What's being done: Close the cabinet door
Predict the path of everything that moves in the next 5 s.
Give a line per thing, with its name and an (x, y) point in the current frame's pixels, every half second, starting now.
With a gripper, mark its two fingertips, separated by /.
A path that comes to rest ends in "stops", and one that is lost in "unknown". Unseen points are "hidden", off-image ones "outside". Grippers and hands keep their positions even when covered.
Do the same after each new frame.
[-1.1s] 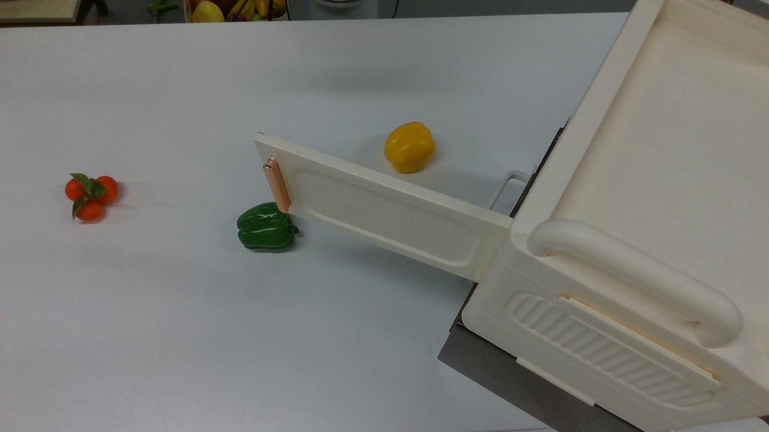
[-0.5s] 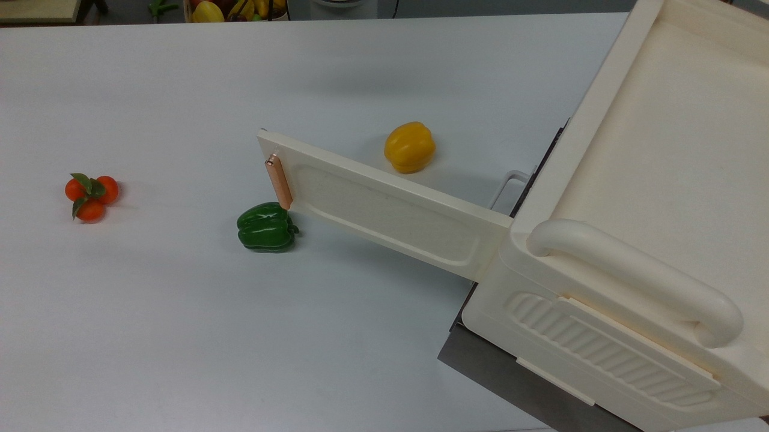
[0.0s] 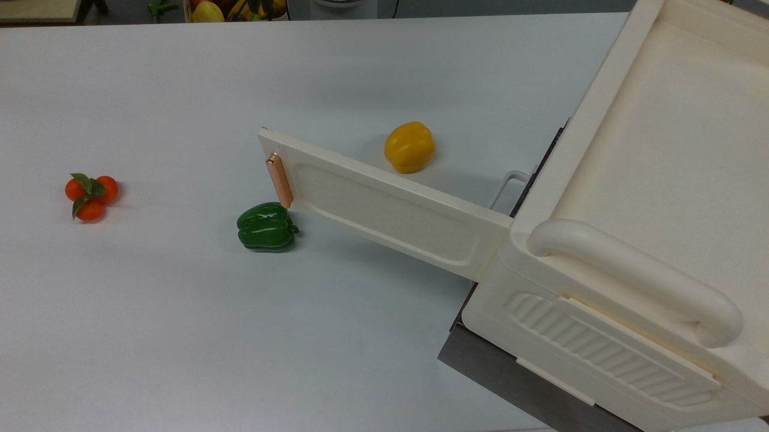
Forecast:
cream cabinet door with copper handle: (386, 206) (386, 206) (386, 206) (386, 206) (394, 199) (416, 183) (453, 164) (497, 151) (533, 151) (551, 157) (554, 160)
gripper: (254, 10)/(267, 10) (249, 69)/(249, 69) (200, 141)/(200, 141) (231, 208)/(231, 208) (265, 203)/(265, 203) (316, 163)/(316, 163) (398, 137)/(399, 137) (476, 122)/(477, 122) (548, 111)/(549, 110) (566, 123)/(567, 122) (562, 121)/(563, 121)

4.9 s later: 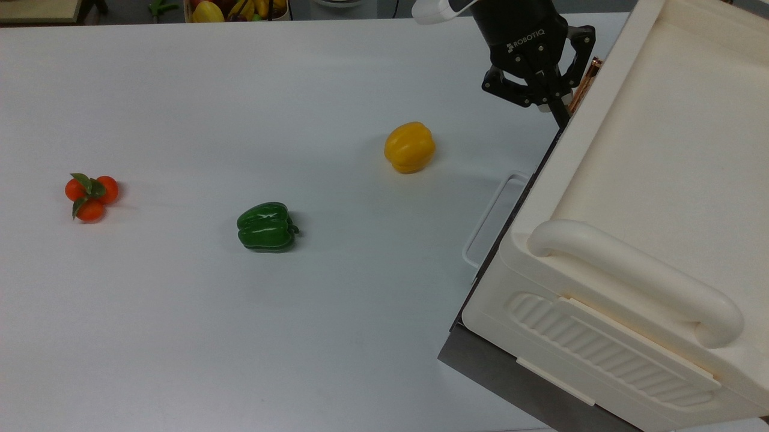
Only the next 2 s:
gripper: (568, 122)/(569, 122) (453, 95)/(467, 92) (323, 9)/(389, 7) outside (255, 15)/(325, 14)

